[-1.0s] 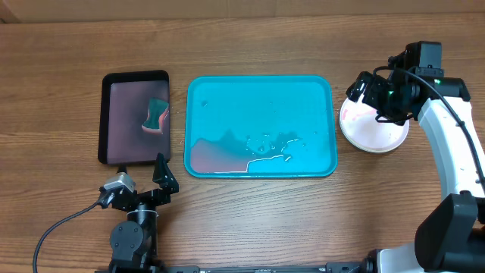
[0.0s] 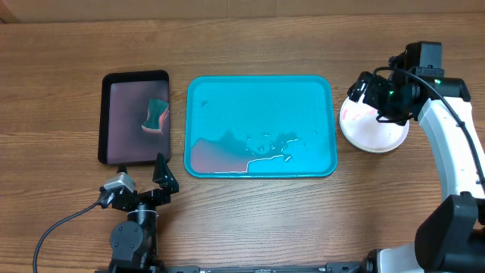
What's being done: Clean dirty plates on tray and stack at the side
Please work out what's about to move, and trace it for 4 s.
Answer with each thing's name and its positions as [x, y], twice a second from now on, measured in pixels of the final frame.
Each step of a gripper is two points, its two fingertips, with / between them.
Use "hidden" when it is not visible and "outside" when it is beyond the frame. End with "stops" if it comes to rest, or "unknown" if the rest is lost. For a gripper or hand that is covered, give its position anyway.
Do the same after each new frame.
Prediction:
robot's right gripper: [350, 93]/[383, 108] [368, 78]/[409, 89] [371, 109]/[414, 114] [360, 136]/[399, 134] [353, 147]/[391, 146] [361, 145]/[402, 141] [352, 152]/[389, 153] stops

